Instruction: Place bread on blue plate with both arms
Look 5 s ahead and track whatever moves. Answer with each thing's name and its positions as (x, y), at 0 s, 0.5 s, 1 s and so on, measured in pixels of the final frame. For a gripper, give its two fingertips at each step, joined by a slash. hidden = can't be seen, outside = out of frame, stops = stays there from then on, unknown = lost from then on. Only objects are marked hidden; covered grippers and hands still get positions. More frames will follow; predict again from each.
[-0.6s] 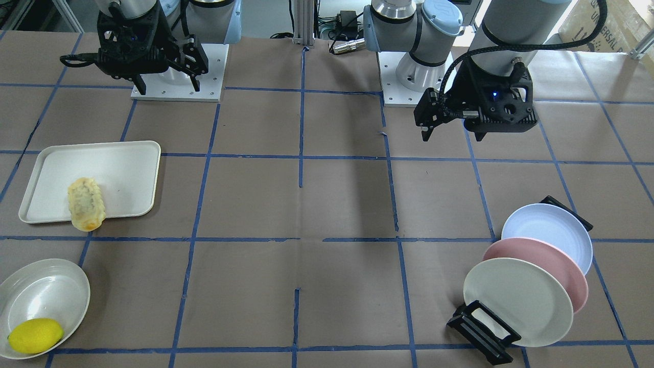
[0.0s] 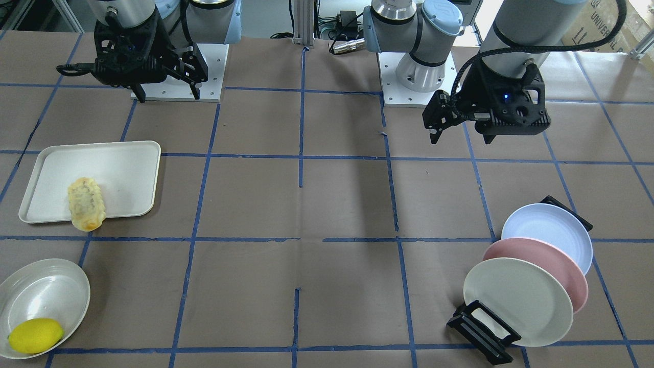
yellow bread loaf: (86, 203) (86, 203) (86, 203) (86, 203) (86, 203) (86, 203) (86, 203) (86, 203) (90, 198) (105, 165) (145, 143)
blue plate: (547, 241) (547, 241) (547, 241) (547, 241) (547, 241) (547, 241) (547, 241) (548, 241) (558, 242) (568, 214) (521, 192)
robot's left gripper: (484, 142)/(436, 141) (569, 158)/(521, 153) (624, 194)/(584, 184) (629, 234)/(593, 225) (613, 247)/(580, 238) (595, 253)/(568, 245) (583, 251)/(569, 247) (581, 250)/(579, 250) (595, 249)/(593, 249) (607, 225)/(605, 224) (594, 187)/(591, 186)
robot's right gripper: (196, 98)/(146, 100) (191, 110)/(140, 113) (150, 125)/(101, 127) (129, 163)/(86, 166) (132, 183)/(92, 189) (112, 196)/(72, 205) (105, 203)/(68, 215) (101, 206)/(68, 216) (96, 202)/(87, 204) (106, 174)/(101, 175) (147, 136)/(141, 136)

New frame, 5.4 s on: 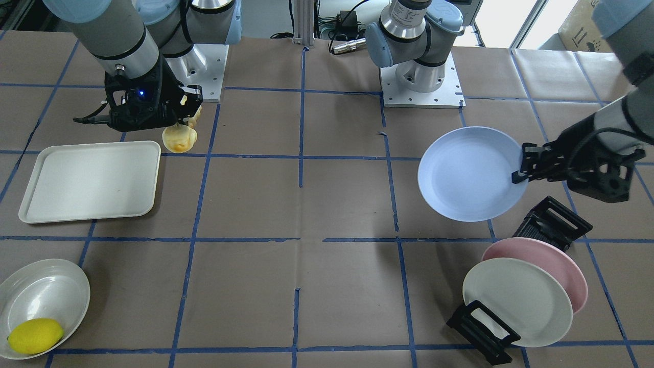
yellow bread loaf: (183, 125) (189, 123) (218, 145) (248, 173) (264, 209) (277, 240) (277, 245) stops
blue plate: (472, 174) (377, 192) (331, 209) (297, 224) (293, 229) stops
robot's left gripper: (516, 181)/(513, 180) (418, 198)/(416, 197) (354, 224)/(351, 223) (332, 234)/(330, 233) (342, 237)/(326, 232) (394, 225)/(357, 217) (436, 183)/(394, 178) (470, 156)/(421, 153) (488, 148)/(439, 148) stops
robot's right gripper: (185, 127)/(180, 128) (193, 126)/(187, 126) (223, 145)/(217, 146) (252, 176)/(247, 177) (266, 216)/(261, 217) (284, 242)/(280, 243) (291, 245)/(272, 249) (288, 234)/(246, 242) (222, 192)/(172, 197) (185, 135)/(136, 136) (191, 134)/(144, 135)

